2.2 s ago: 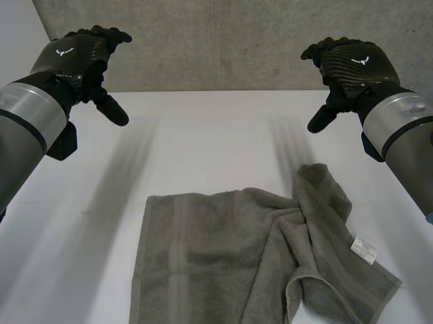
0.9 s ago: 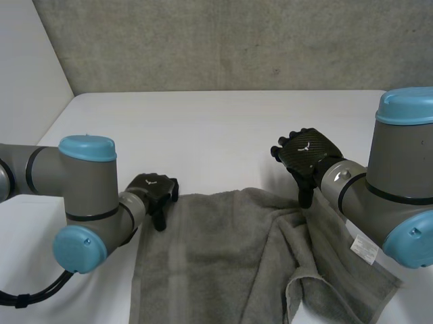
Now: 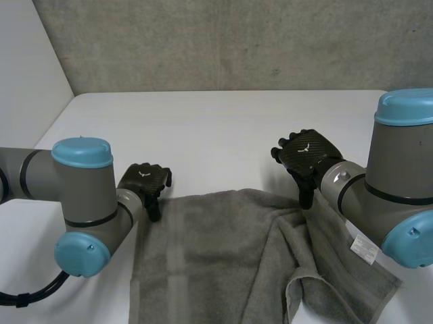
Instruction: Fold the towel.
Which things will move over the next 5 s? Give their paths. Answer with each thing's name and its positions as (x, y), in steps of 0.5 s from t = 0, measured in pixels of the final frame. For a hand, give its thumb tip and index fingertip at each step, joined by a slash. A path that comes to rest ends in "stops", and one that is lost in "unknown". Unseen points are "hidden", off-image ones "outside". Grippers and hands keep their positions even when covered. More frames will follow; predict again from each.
grey towel: (250, 260) (250, 260) (250, 260) (249, 259) (242, 233) (228, 132) (213, 30) (230, 123) (236, 161) (235, 161) (243, 152)
left hand: (155, 218)/(168, 184) (155, 220)/(164, 200) (156, 221)/(165, 201) (156, 213)/(164, 199) (152, 176)/(159, 164) (133, 121)/(138, 107) (114, 66)/(116, 51) (118, 156)/(124, 142) (117, 185)/(124, 171) (111, 174)/(118, 161) (99, 160)/(106, 146)
right hand: (306, 206)/(276, 157) (306, 207)/(276, 158) (306, 208)/(276, 159) (307, 206)/(277, 158) (315, 182)/(290, 134) (328, 126)/(311, 90) (340, 70)/(332, 46) (350, 131)/(343, 92) (331, 156)/(326, 114) (322, 165)/(320, 131) (348, 135)/(344, 110)

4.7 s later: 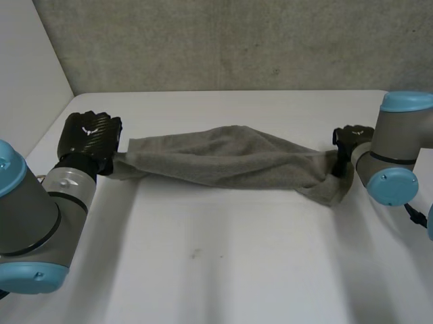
grey towel: (235, 161) (249, 145) (228, 187) (229, 89) (220, 136) (235, 193) (241, 190) (242, 184) (242, 184) (269, 186) (247, 188)
left hand: (107, 171)/(114, 159) (93, 153)/(100, 138) (85, 202)/(95, 191) (79, 52)/(86, 37) (95, 149)/(102, 135) (89, 216)/(101, 201) (110, 174)/(121, 157) (129, 163)/(142, 132) (114, 170)/(126, 107) (116, 184)/(128, 121) (115, 186)/(127, 123)
right hand: (337, 173)/(336, 144) (356, 109)/(349, 88) (365, 213)/(342, 196) (386, 44)/(376, 28) (357, 157)/(343, 136) (381, 214)/(360, 193) (364, 178)/(347, 155) (351, 170)/(339, 142) (372, 211)/(354, 169) (417, 192)/(404, 166) (273, 189)/(255, 162)

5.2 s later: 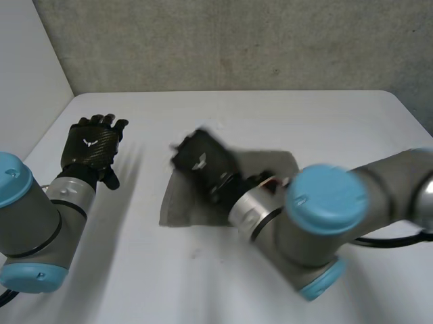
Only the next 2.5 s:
grey towel: (233, 188) (232, 194) (232, 194) (232, 194) (230, 192) (210, 192)
left hand: (114, 186)/(126, 122) (134, 186)/(147, 121) (168, 205)/(184, 144) (148, 204)/(162, 143) (137, 198)/(147, 134) (132, 190)/(140, 125)
right hand: (196, 189)/(176, 161) (244, 198)/(214, 145) (299, 197)/(281, 154) (304, 201)/(287, 164) (302, 205)/(290, 176) (229, 217)/(208, 188)

